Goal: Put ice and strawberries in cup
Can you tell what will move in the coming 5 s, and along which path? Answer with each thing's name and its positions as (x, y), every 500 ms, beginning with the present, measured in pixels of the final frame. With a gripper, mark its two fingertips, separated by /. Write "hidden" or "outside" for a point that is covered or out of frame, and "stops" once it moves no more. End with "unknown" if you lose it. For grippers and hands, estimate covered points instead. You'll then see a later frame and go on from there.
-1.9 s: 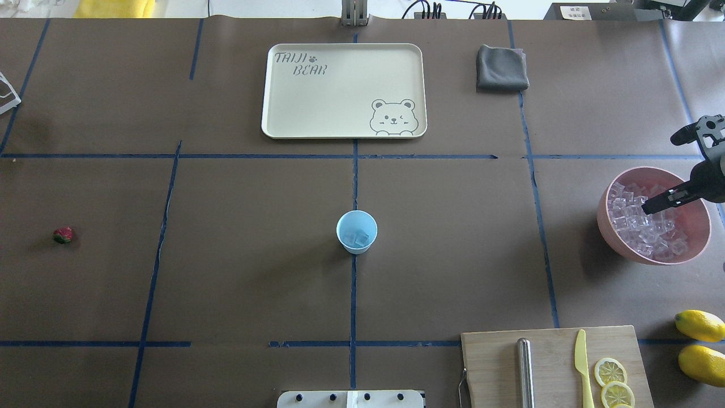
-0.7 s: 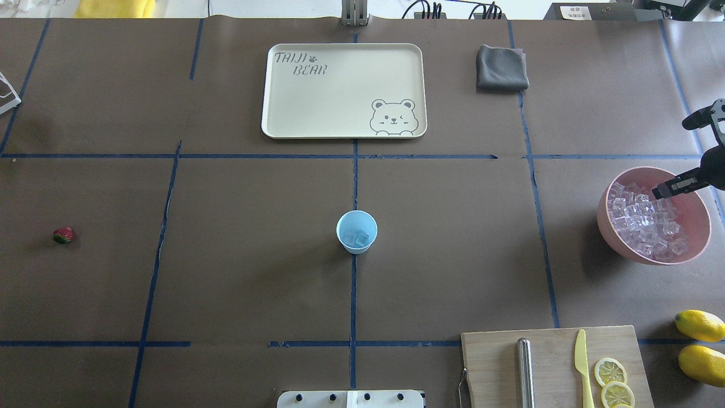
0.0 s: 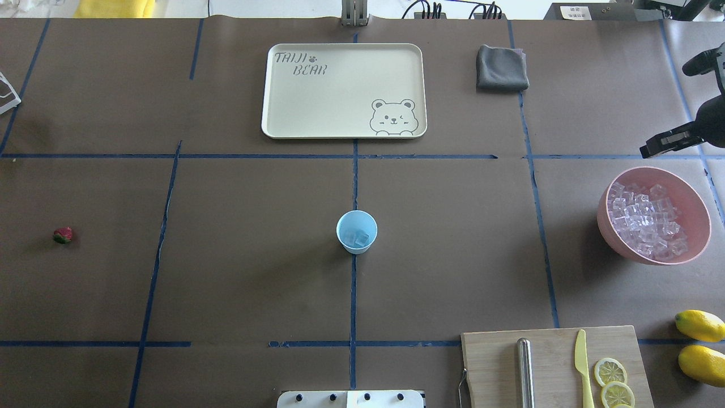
clear ice cube: (643, 155) (536, 168) (436, 180) hidden hidden hidden (362, 238) stops
robot's right gripper: (643, 154)/(655, 151) (536, 146)/(549, 144) (423, 181)/(437, 180) (359, 211)/(373, 210) (348, 221)/(362, 221) (348, 223)/(363, 222) (334, 223)/(377, 221) (340, 206)/(387, 204) (433, 152)/(479, 145) (566, 131)/(607, 115) (706, 152)/outside

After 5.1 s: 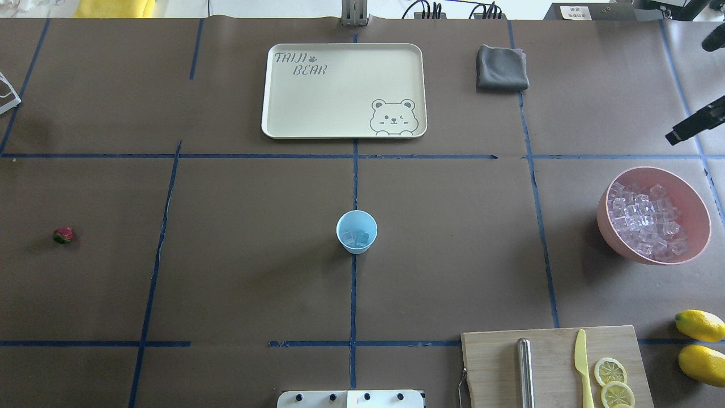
robot's left gripper: outside outside outside outside outside/(3, 177) (12, 190)/(56, 195) (33, 219)/(76, 224) (37, 229)/(79, 234) (42, 233)/(82, 239) stops

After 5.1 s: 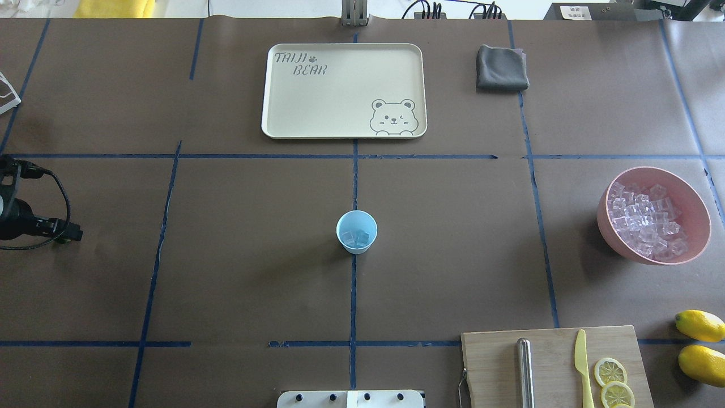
red strawberry: (63, 235) (63, 235) (63, 235) (61, 234) (53, 230) (45, 221) hidden hidden hidden hidden hidden
robot's left gripper: (39, 235)/(80, 240) (40, 236)/(79, 241) (56, 238)/(71, 240) (58, 239)/(71, 241) (45, 234)/(58, 235) (37, 226)/(52, 227) (79, 196)/(97, 198) (178, 236)/(196, 238) (239, 245)/(256, 246) (279, 234)/(296, 234) (313, 230)/(329, 230)

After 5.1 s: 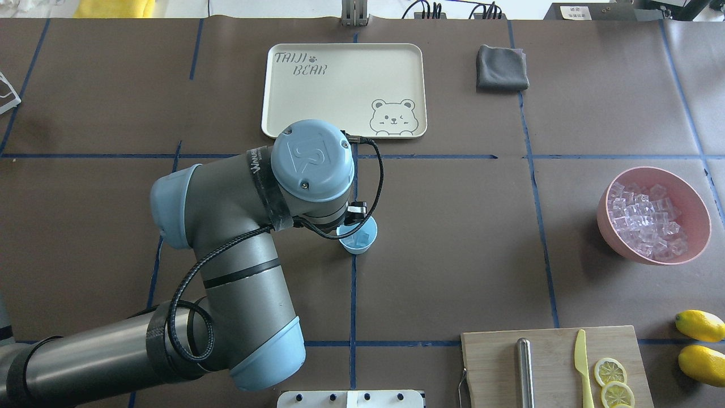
robot's left gripper: (317, 230)/(333, 230) (338, 233)/(354, 232) (345, 232)/(361, 231) (330, 231)/(377, 229) (324, 231)/(372, 230) (229, 202)/(279, 212) (103, 151)/(153, 166) outside/(28, 156) outside outside outside

